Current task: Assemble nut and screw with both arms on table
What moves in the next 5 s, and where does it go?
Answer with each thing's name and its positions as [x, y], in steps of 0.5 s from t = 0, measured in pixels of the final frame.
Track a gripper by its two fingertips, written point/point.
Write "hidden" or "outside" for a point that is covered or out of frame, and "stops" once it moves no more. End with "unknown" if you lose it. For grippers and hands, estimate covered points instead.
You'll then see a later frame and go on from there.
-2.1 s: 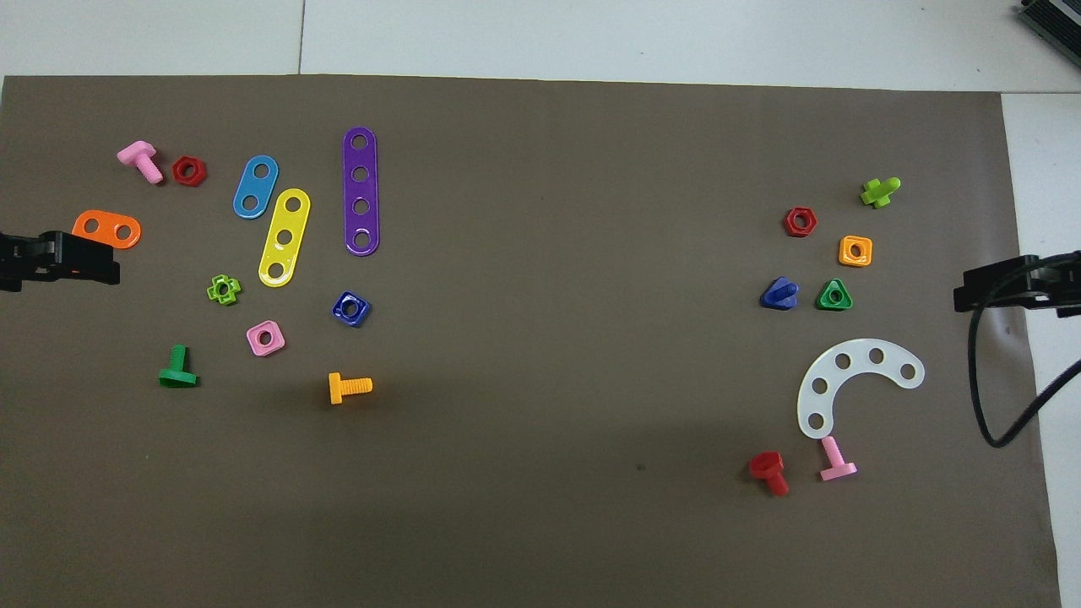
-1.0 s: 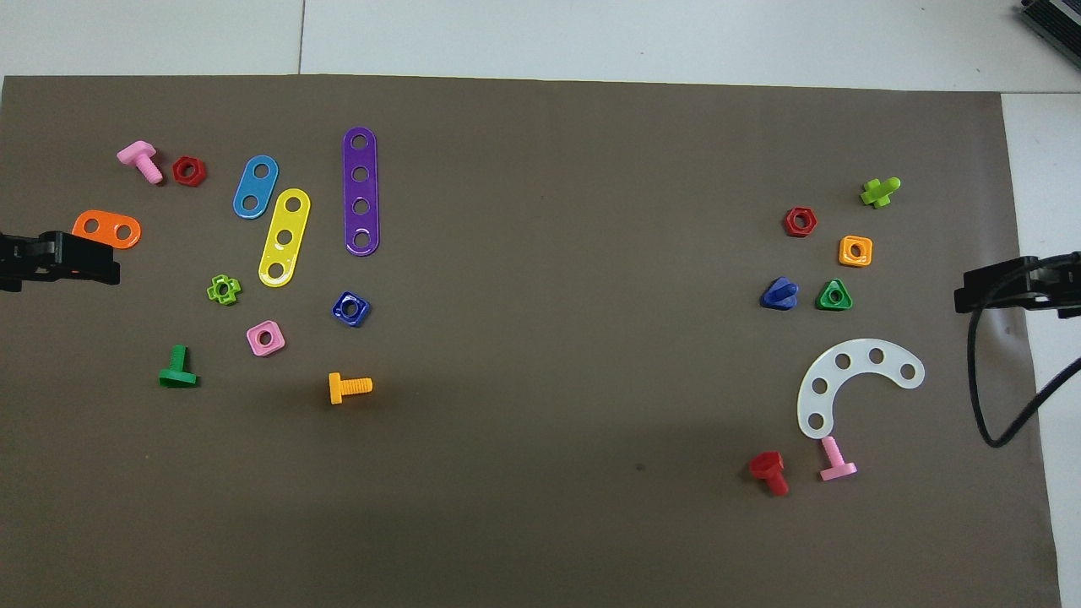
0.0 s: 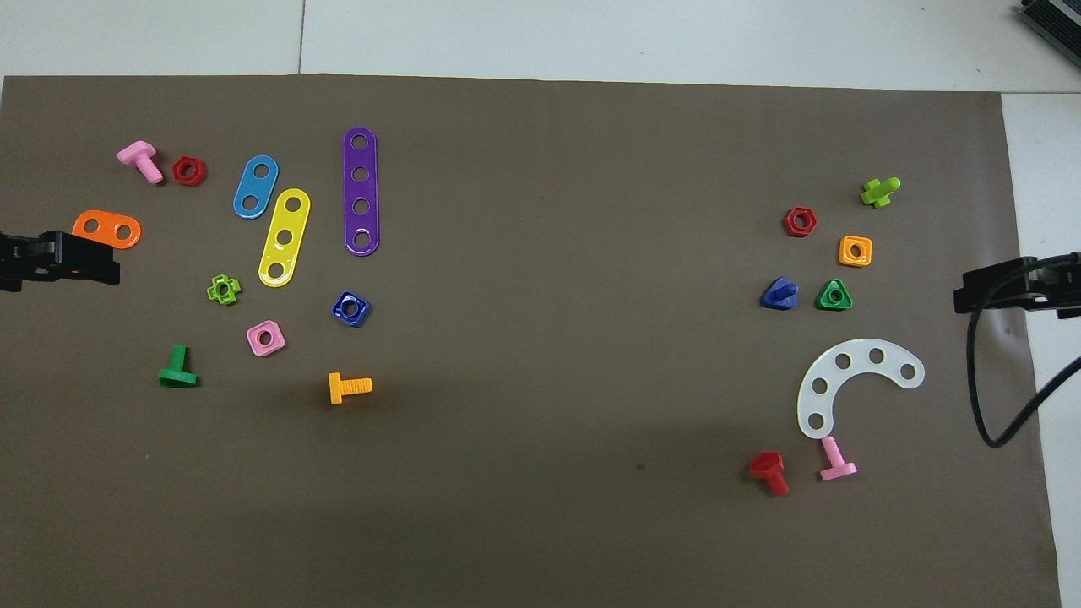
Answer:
blue triangular-head screw: [779, 294] [779, 294] [779, 294] [779, 294] [779, 294] [779, 294] [779, 292] [764, 278] [682, 254] [535, 272] hidden
robot's left gripper: [104, 271]/[10, 279] [104, 271]/[10, 279] [104, 271]/[10, 279] [104, 271]/[10, 279] [104, 271]/[10, 279] [104, 271]/[10, 279] [117, 271]/[23, 277] [162, 277]/[75, 270] [281, 272]/[214, 262] [338, 278]/[285, 257] [365, 296]/[322, 270]
robot's right gripper: [1061, 306]/[964, 301] [1058, 308]/[962, 303] [1004, 290]/[916, 287] [855, 273]/[790, 280] [812, 282]/[766, 290] [797, 283]/[769, 289] [790, 282]/[775, 285] [792, 268]/[781, 270] [672, 244]/[659, 243] [504, 272]/[492, 270] [519, 279]/[508, 277]

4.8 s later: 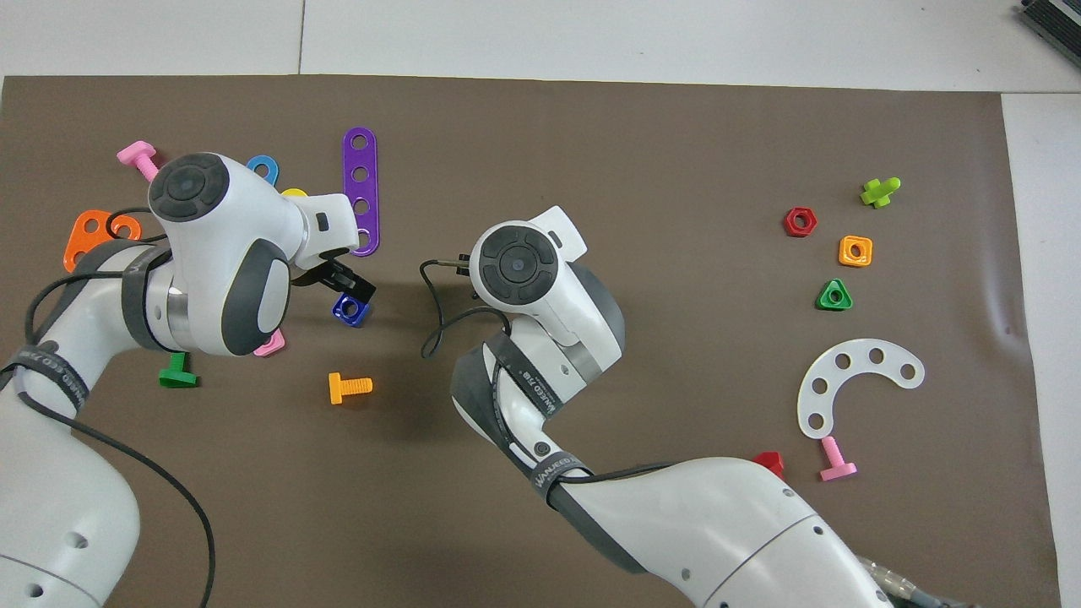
blue square nut: [350, 309] [351, 309] [353, 309] [354, 309] [365, 283] [433, 283] [503, 287] [510, 282] [512, 287] [515, 297] [515, 297]
robot's left gripper: [359, 286]/[314, 261] [362, 311]/[323, 283] [364, 317]/[330, 292] [358, 314]/[337, 298] [366, 281]/[340, 271] [473, 282]/[443, 283] [518, 280]/[489, 283] [527, 273]/[498, 276] [526, 280]/[497, 283] [527, 290]/[499, 292] [539, 276]/[481, 281]
robot's right gripper: [513, 275]/[501, 273] [525, 282]/[513, 281] [581, 251]/[520, 237] [828, 226]/[747, 208] [1012, 289]/[924, 276] outside/[998, 299] outside/[983, 303] [1076, 312]/[975, 303] stops

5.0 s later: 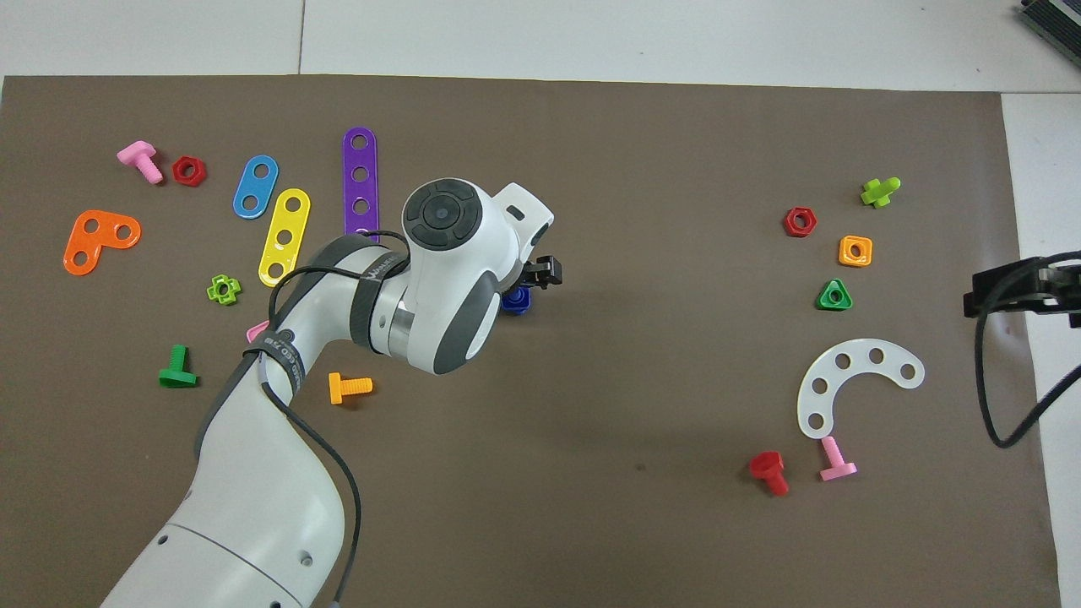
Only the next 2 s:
robot's left gripper: [540, 278]/[483, 283] [429, 190]/[367, 205] [197, 181]/[127, 191] [127, 224]/[36, 225] [104, 233]/[6, 233]
robot's right gripper: [1075, 314]/[974, 305] [1077, 315]/[976, 306] [1077, 315]/[976, 306] [1077, 315]/[976, 306] [1049, 303]/[956, 293]

